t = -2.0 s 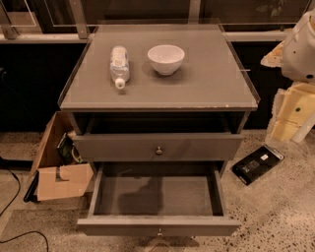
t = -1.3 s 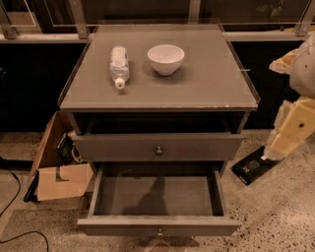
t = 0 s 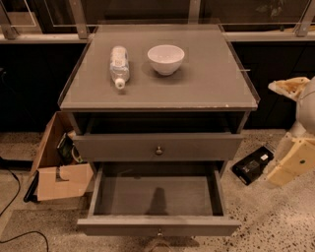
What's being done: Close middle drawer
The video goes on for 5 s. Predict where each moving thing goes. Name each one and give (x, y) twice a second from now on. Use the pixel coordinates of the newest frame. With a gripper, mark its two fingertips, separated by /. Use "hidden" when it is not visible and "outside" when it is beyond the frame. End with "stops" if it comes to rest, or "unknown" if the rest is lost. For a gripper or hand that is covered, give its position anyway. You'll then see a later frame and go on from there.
robot gripper: (269, 87)/(263, 184) (261, 110)/(271, 206) (255, 132)/(277, 226) (254, 141)/(270, 227) (253, 150)/(264, 228) (247, 173)/(252, 208) (244, 191)/(244, 198) (239, 201)/(239, 205) (236, 208)/(236, 212) (232, 217)/(232, 222) (224, 234)/(224, 238)

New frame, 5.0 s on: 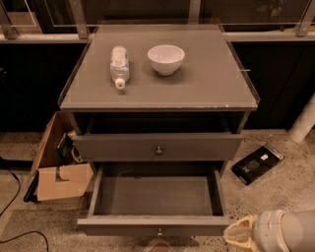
gray wooden drawer with metal knob: (158, 199) (158, 199) (158, 199) (158, 199) (158, 199) (158, 199) (158, 199) (158, 198) (158, 197) (158, 196) (158, 192)
robot gripper: (224, 234)/(224, 238) (215, 241)/(215, 245) (206, 245)/(207, 249) (206, 244)/(206, 248) (204, 242)/(204, 246) (202, 241)/(203, 244) (202, 242)/(202, 245) (200, 239)/(200, 243) (198, 237)/(198, 240) (196, 235)/(197, 238) (195, 231)/(195, 234)

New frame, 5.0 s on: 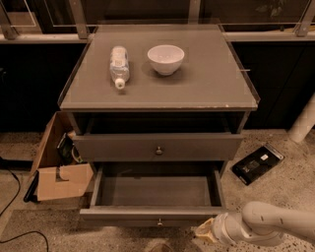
gray wooden drawer with metal knob: (158, 192) (158, 189) (158, 184) (158, 176) (158, 171) (158, 167) (158, 163) stops
robot gripper: (195, 231)/(195, 234) (193, 226)/(194, 229) (194, 217)/(195, 220) (195, 206)/(195, 209) (195, 197)/(195, 200) (195, 189)/(195, 192) (195, 182)/(195, 185) (195, 182)/(195, 185) (198, 178)/(194, 186) (201, 175)/(190, 197) (204, 175)/(191, 205)

